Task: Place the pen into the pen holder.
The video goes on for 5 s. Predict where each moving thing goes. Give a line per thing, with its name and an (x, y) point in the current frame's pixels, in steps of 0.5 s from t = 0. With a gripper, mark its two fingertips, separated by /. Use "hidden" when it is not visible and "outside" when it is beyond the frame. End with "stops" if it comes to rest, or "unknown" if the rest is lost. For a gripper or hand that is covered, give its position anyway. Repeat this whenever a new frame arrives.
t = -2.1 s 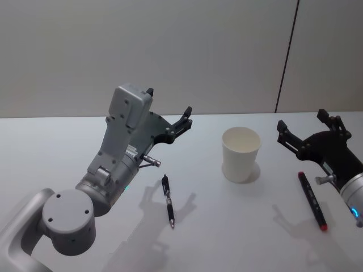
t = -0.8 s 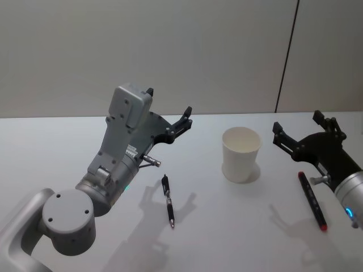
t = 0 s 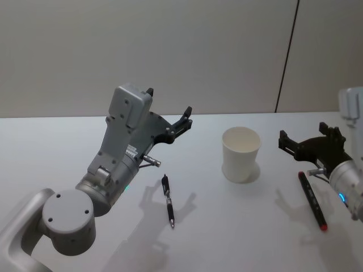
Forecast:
black marker with red ends: (313, 201) (313, 201) (313, 201) (313, 201) (313, 201) (313, 201) (313, 201) (311, 200) (309, 195) (306, 175) (301, 151)
robot's right gripper: (281, 136)/(318, 127) (287, 149)/(323, 142) (290, 163)/(325, 158) (290, 174)/(324, 170) (288, 178)/(321, 175) (287, 178)/(320, 176) (293, 180)/(313, 178) (300, 181)/(306, 181) (297, 175)/(303, 175) (294, 152)/(300, 151) (290, 125)/(296, 124)

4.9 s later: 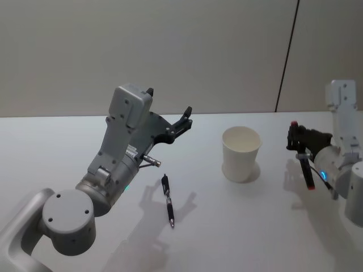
black marker with red ends: (303, 155) (291, 133) (280, 110) (268, 93) (258, 96) (251, 103) (246, 111) (242, 118) (240, 122) (235, 141) (234, 150)
robot's right gripper: (291, 132)/(297, 131) (285, 104)/(291, 103) (275, 78)/(281, 77) (261, 65)/(268, 64) (251, 69)/(257, 68) (245, 77)/(251, 76) (241, 86)/(247, 85) (236, 94)/(242, 93) (234, 98)/(240, 97) (228, 101)/(246, 96) (225, 102)/(258, 94)

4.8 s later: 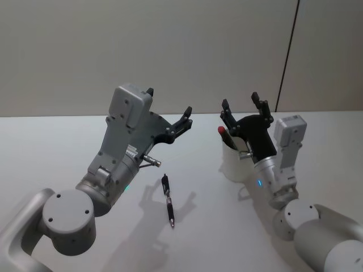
robot's left gripper: (150, 95)/(187, 114) (150, 95)/(187, 114) (150, 95)/(187, 114) (150, 95)/(187, 114) (150, 95)/(187, 114) (150, 95)/(187, 114) (151, 96)/(187, 114) (149, 101)/(186, 119) (137, 122)/(174, 133) (130, 148)/(166, 156) (135, 172)/(170, 180)
robot's right gripper: (225, 102)/(253, 95) (230, 99)/(262, 92) (248, 96)/(281, 90) (272, 105)/(306, 99) (293, 122)/(327, 115) (307, 136)/(342, 127) (314, 144)/(349, 134) (316, 146)/(351, 136) stops

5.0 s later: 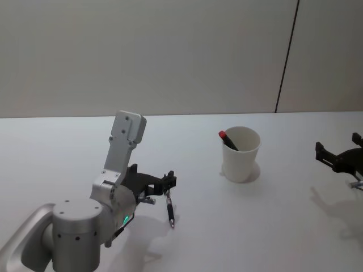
black and silver ballpoint pen: (168, 201) (168, 201) (168, 201) (168, 201) (168, 201) (168, 201) (169, 200) (170, 200) (172, 199) (166, 196) (156, 172)
robot's left gripper: (135, 172)/(170, 180) (137, 183)/(170, 192) (135, 188)/(169, 197) (139, 191)/(172, 200) (144, 195)/(177, 204) (148, 197)/(180, 206) (152, 200)/(181, 208) (161, 206)/(176, 210) (165, 211)/(170, 212) (159, 207)/(164, 208) (149, 187)/(154, 187)

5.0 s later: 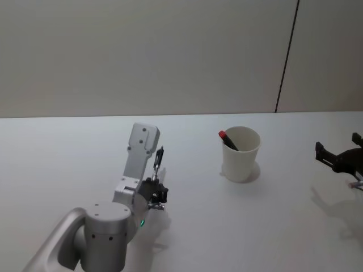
black and silver ballpoint pen: (156, 172) (151, 147) (161, 130) (189, 126) (222, 132) (247, 138) (257, 142) (260, 143) (261, 144) (263, 144) (266, 144)
robot's left gripper: (149, 187)/(154, 187) (142, 162)/(148, 164) (153, 144)/(159, 146) (178, 140)/(183, 143) (210, 145)/(214, 149) (233, 150)/(237, 155) (244, 152)/(248, 157) (245, 153)/(248, 157) (245, 153)/(248, 157) (248, 151)/(252, 156) (251, 154)/(254, 159)

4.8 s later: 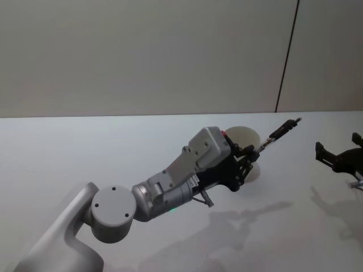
robot's right gripper: (317, 147)/(352, 137) (316, 147)/(352, 137) (317, 147)/(352, 136) (323, 151)/(353, 141) (324, 154)/(349, 144) (313, 154)/(332, 147) (296, 155)/(314, 151) (284, 148)/(302, 149) (278, 142)/(295, 148) (276, 139)/(291, 147) (276, 134)/(289, 143)

